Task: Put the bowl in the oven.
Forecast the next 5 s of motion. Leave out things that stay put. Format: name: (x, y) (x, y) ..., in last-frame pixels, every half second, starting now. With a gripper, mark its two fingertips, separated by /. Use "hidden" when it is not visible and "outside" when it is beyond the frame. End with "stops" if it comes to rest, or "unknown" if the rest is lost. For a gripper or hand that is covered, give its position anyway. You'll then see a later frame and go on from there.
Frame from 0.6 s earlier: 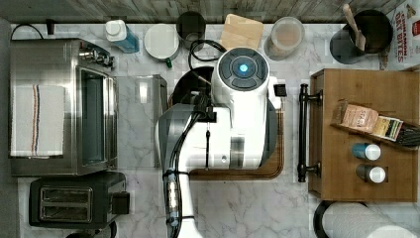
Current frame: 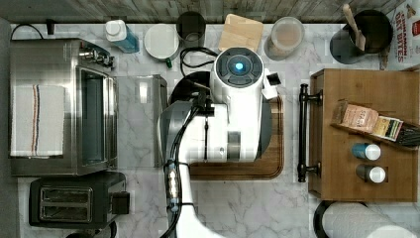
black bowl: (199, 102) hidden hidden hidden hidden hidden hidden hidden (76, 119) stops
robot gripper: (226, 102)/(231, 101) (193, 106)/(198, 105) (160, 111)/(165, 109) (131, 114)/(136, 112) (118, 114)/(123, 113) (111, 115)/(118, 115) (108, 115)/(118, 117) (105, 116)/(118, 119) (113, 116)/(127, 120) (138, 115)/(152, 121) (146, 115)/(161, 122)

